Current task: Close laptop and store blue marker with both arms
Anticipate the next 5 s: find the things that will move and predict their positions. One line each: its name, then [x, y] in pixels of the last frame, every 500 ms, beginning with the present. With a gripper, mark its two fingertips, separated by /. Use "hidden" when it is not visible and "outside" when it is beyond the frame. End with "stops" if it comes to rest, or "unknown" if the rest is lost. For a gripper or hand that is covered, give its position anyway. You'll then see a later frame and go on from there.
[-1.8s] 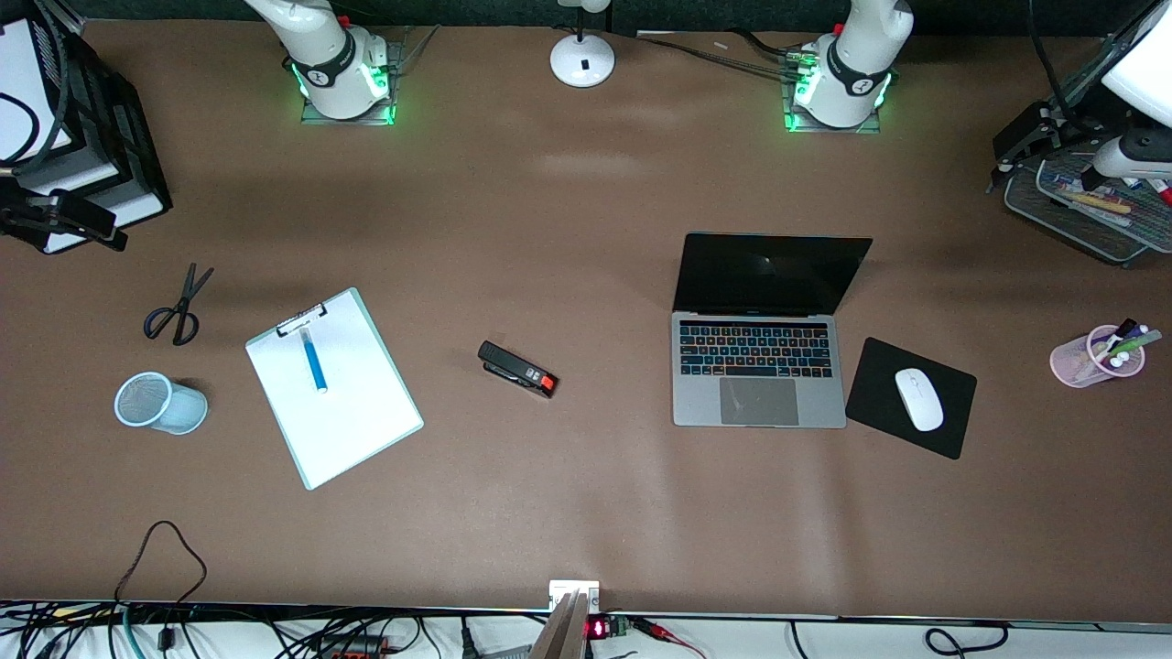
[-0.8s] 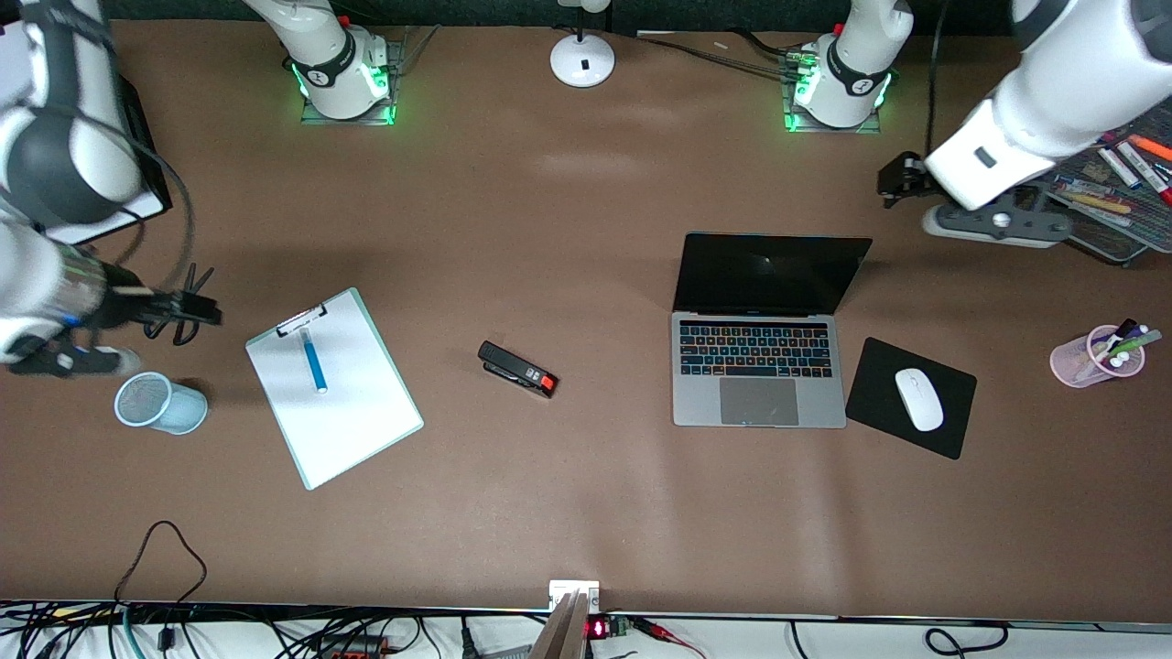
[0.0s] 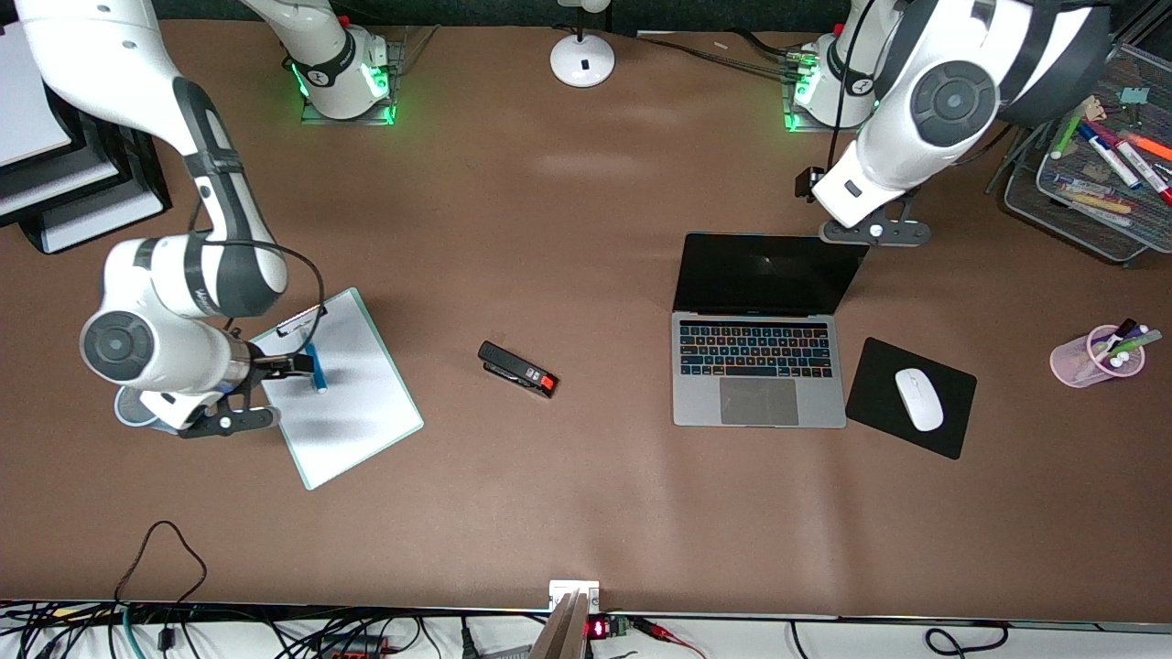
silver laptop: [764, 329] [764, 329] [764, 329] [764, 330] [764, 341] [762, 357] [760, 368] stops
blue marker: [313, 361] [313, 361] [313, 361] [313, 361] [313, 361] [313, 361] [313, 361] [313, 361] [313, 361] [311, 362] [262, 382]
robot's left gripper: [810, 197]/[871, 199] [802, 196]/[859, 197] [779, 203]/[833, 204] [757, 226]/[808, 226] [746, 251]/[797, 252] [746, 289]/[797, 289] [741, 336]/[790, 334] [732, 363]/[778, 361] [732, 375]/[778, 373] [755, 381]/[804, 378] [801, 364]/[856, 359]
robot's right gripper: [250, 379]/[304, 371] [280, 391]/[330, 380] [300, 387]/[330, 379] [298, 386]/[327, 376] [301, 388]/[326, 379] [304, 392]/[327, 384] [305, 392]/[326, 385] [307, 392]/[326, 385] [313, 390]/[328, 385] [314, 396]/[323, 392] [264, 423]/[274, 419]

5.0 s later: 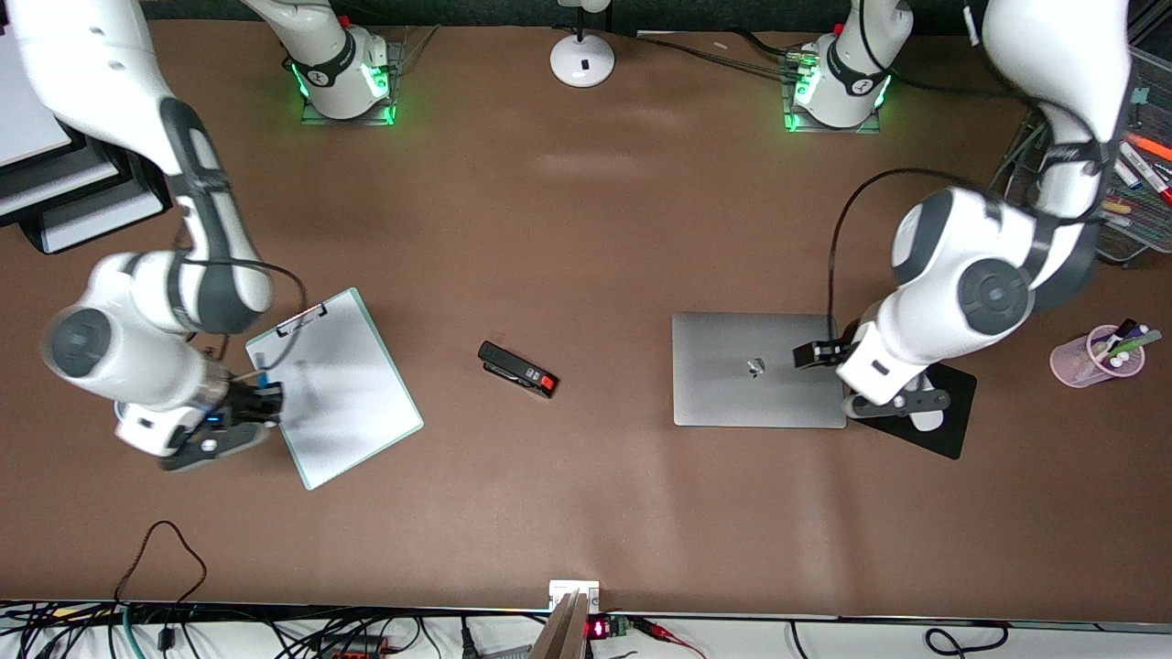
blue marker: [262, 383] [164, 407] [118, 388] [106, 373] [125, 372] [139, 377] [142, 383] [149, 386] [146, 391] [154, 393] [159, 400]
robot's left gripper: [802, 364]/[857, 359] [864, 332]/[926, 330] [905, 286]/[975, 281] [939, 251]/[1016, 245] [969, 218]/[1052, 218] [972, 179]/[1054, 181] [970, 164]/[1050, 166] [969, 164]/[1049, 167] [968, 166]/[1048, 168] stops
robot's right gripper: [263, 423]/[274, 419] [173, 419]/[184, 412] [130, 404]/[138, 393] [120, 370]/[126, 359] [138, 375]/[143, 364] [152, 371]/[155, 360] [152, 380]/[156, 370] [160, 379]/[163, 369] [151, 387]/[155, 377] [164, 388]/[167, 379] [165, 390]/[170, 378]

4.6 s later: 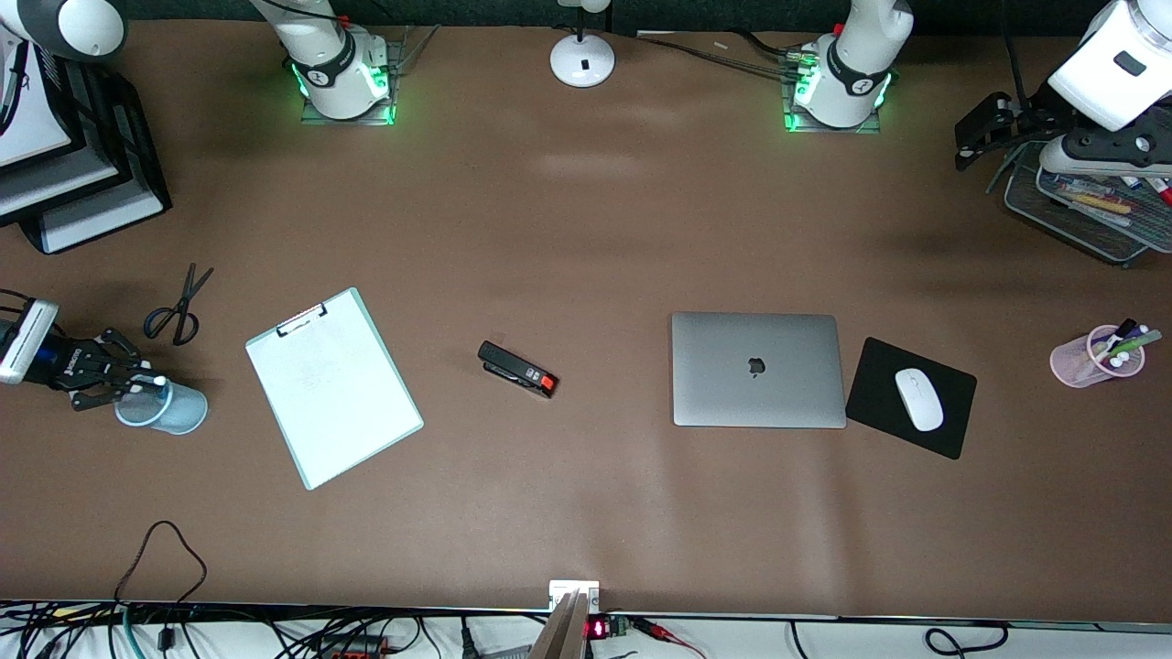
robot's left gripper: [959, 164]/[1039, 168] [959, 167]/[1039, 170] [960, 179]/[1041, 183] [954, 195]/[1033, 199] [951, 196]/[1031, 200] [947, 196]/[1027, 201] [944, 198]/[1023, 203] [939, 197]/[1018, 203] [930, 194]/[1009, 201] stops
robot's right gripper: [167, 388]/[170, 379] [161, 394]/[169, 374] [119, 410]/[142, 357] [79, 396]/[104, 336] [91, 383]/[120, 322] [127, 367]/[168, 315] [134, 324]/[196, 295] [88, 255]/[162, 246] [44, 220]/[119, 220] [48, 220]/[121, 222] [46, 196]/[119, 201]

